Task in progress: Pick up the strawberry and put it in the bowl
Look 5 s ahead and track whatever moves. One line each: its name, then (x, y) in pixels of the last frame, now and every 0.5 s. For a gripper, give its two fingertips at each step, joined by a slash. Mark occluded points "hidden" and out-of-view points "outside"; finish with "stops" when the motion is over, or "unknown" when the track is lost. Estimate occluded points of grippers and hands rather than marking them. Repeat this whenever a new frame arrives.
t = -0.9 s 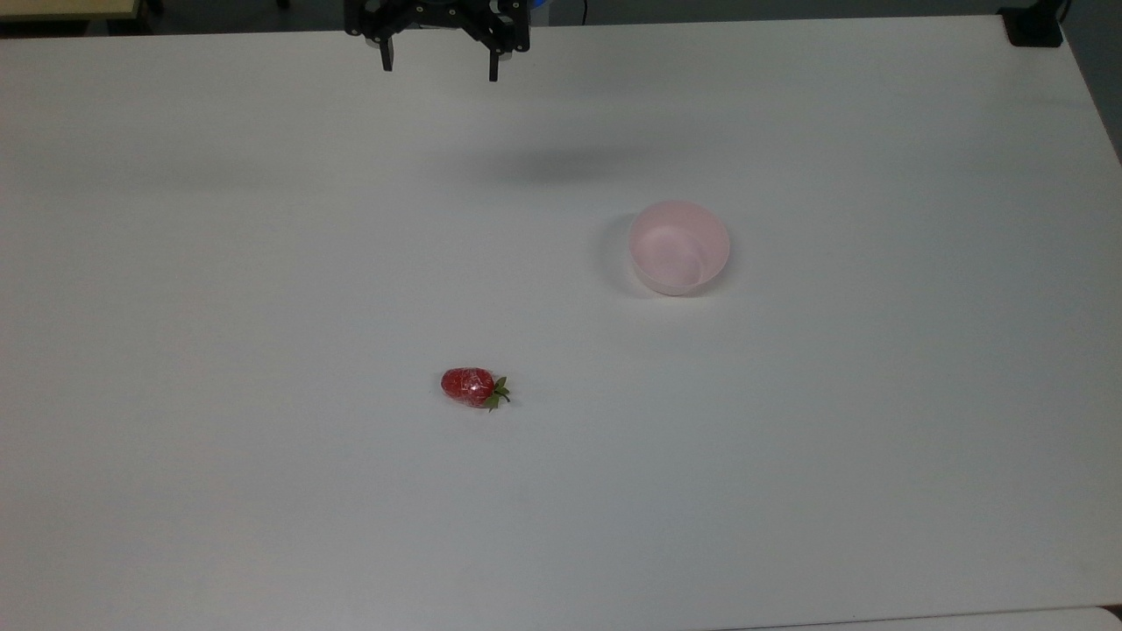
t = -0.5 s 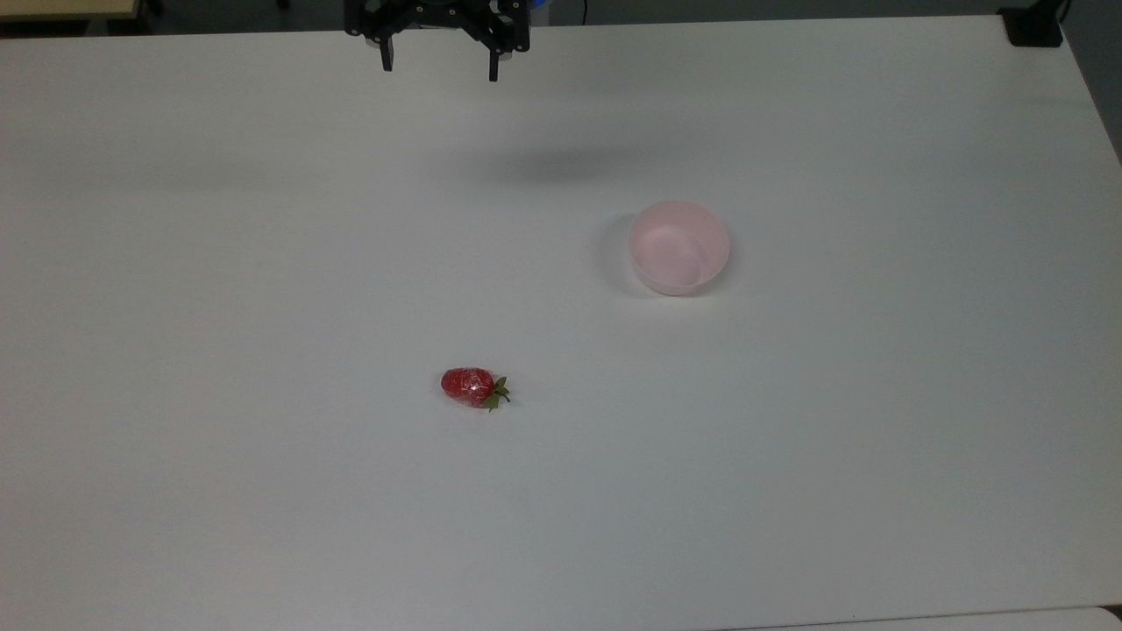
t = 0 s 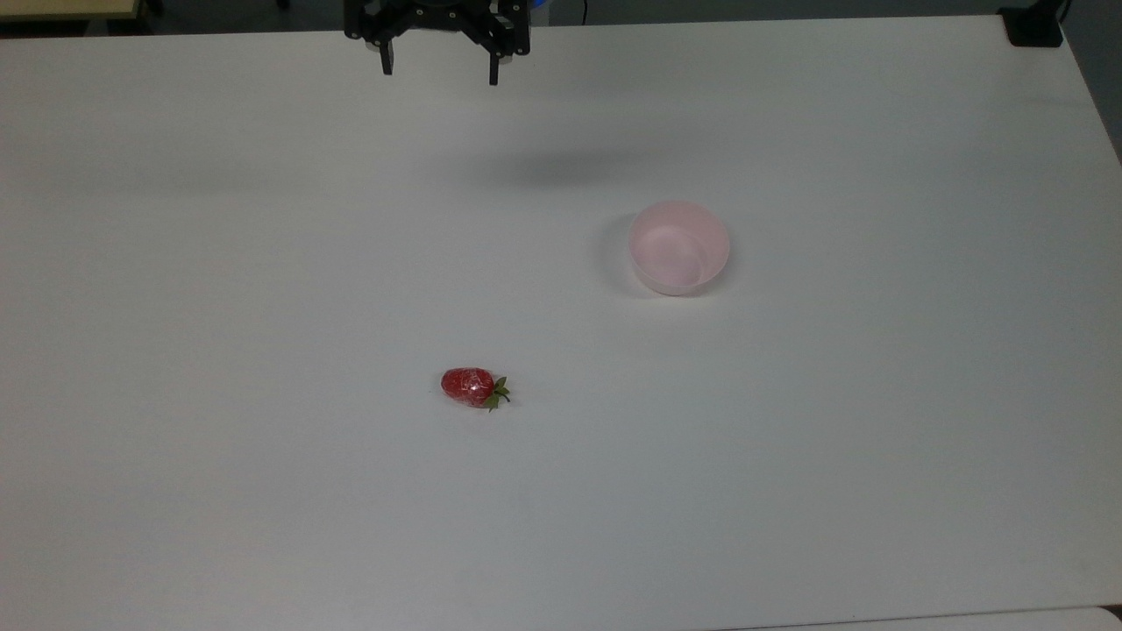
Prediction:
red strawberry: (473, 387) (473, 387) (473, 387) (473, 387) (473, 387) (476, 387) (482, 388) (484, 391) (487, 391) (498, 385) (597, 308)
gripper: (394, 70)/(489, 79) (412, 202)/(506, 208) (433, 325)/(523, 327) (442, 352)/(523, 342) (422, 386)/(487, 355) (442, 394)/(498, 363) (448, 407)/(499, 380) (459, 406)/(492, 389) (462, 406)/(489, 393) (467, 408)/(492, 398) (570, 329)/(595, 316)

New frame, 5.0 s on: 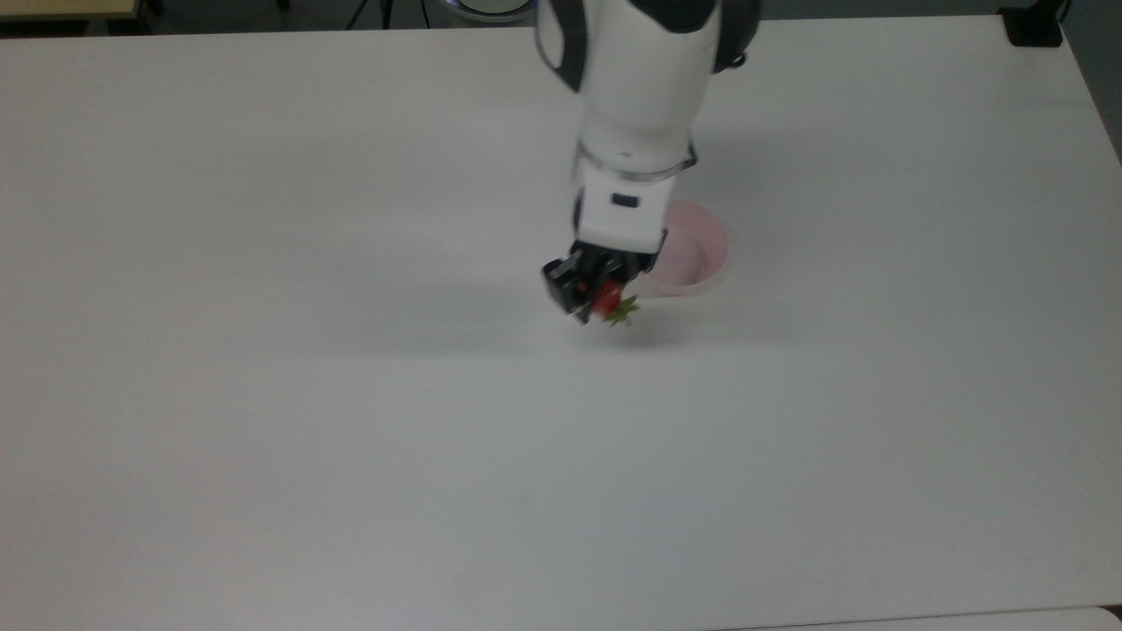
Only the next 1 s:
red strawberry: (608, 300) (664, 261) (673, 266)
gripper: (581, 319)/(606, 306) (641, 264)/(669, 246) (665, 255)/(724, 226)

